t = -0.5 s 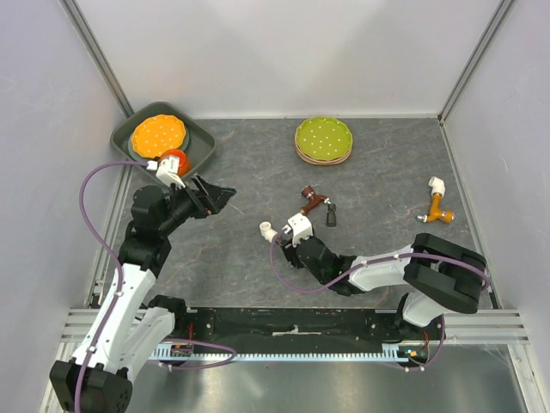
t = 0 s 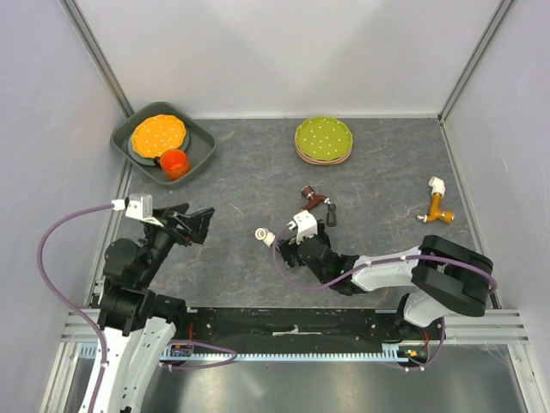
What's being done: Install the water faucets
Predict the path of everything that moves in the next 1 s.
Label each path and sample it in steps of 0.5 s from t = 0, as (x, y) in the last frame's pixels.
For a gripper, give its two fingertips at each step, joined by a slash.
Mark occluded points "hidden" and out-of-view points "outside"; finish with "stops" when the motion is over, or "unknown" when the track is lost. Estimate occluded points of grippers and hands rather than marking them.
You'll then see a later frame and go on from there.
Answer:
robot's left gripper: (189, 203)/(211, 206) (175, 210)/(201, 213) (172, 210)/(199, 212)
robot's right gripper: (284, 246)/(309, 233) (328, 192)/(358, 192) (398, 192)/(426, 207)

